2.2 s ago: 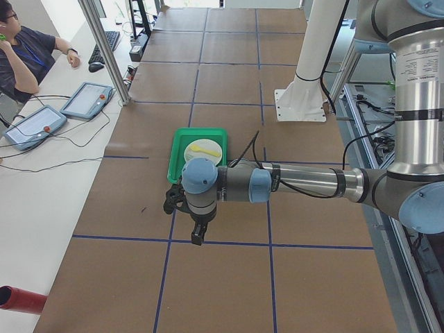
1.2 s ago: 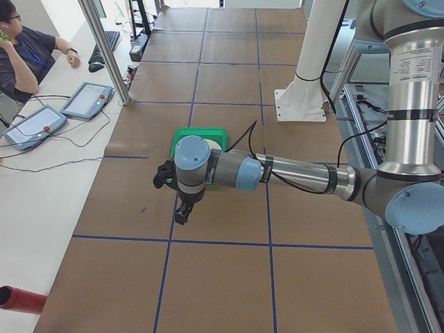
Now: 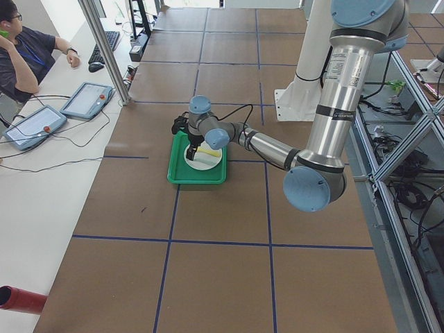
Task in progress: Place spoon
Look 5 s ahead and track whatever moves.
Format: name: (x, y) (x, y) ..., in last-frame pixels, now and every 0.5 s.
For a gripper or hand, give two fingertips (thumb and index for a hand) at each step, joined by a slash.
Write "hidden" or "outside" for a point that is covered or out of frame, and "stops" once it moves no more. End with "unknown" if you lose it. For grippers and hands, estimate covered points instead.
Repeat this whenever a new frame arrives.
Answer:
yellow plastic spoon: (205, 151) (205, 151) (205, 151) (205, 150) (205, 149) (205, 148) (203, 146) (199, 138) (197, 133) (200, 134) (201, 135)
robot's left gripper: (191, 160)/(199, 146) (198, 157)/(204, 147) (203, 157)/(208, 147) (204, 155)/(208, 148) (203, 157)/(207, 150) (205, 153)/(206, 151) (204, 150)/(205, 147) (198, 138)/(198, 136) (199, 135)/(199, 133) (203, 136)/(203, 134) (203, 137)/(203, 133)

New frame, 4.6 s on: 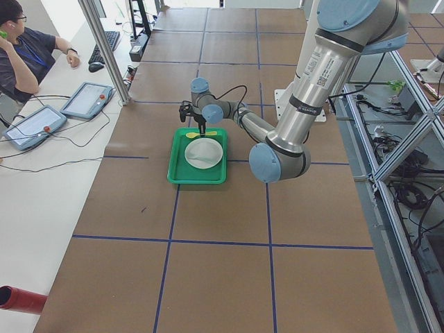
human hand on the left: (3, 37)/(1, 33) (2, 39)/(0, 35) (3, 38)/(1, 34) (4, 37)/(1, 33) (5, 37)/(1, 32) (6, 37)/(1, 31) (7, 37)/(2, 31) (5, 41)/(1, 37) (3, 47)/(0, 44) stops
robot's left gripper: (203, 137)/(203, 134) (203, 137)/(203, 132) (197, 133)/(197, 123) (187, 140)/(188, 125) (172, 169)/(180, 153) (177, 217)/(188, 197) (198, 245)/(205, 221) (201, 247)/(208, 223) (203, 247)/(210, 223) (205, 244)/(211, 219) (202, 241)/(209, 216)

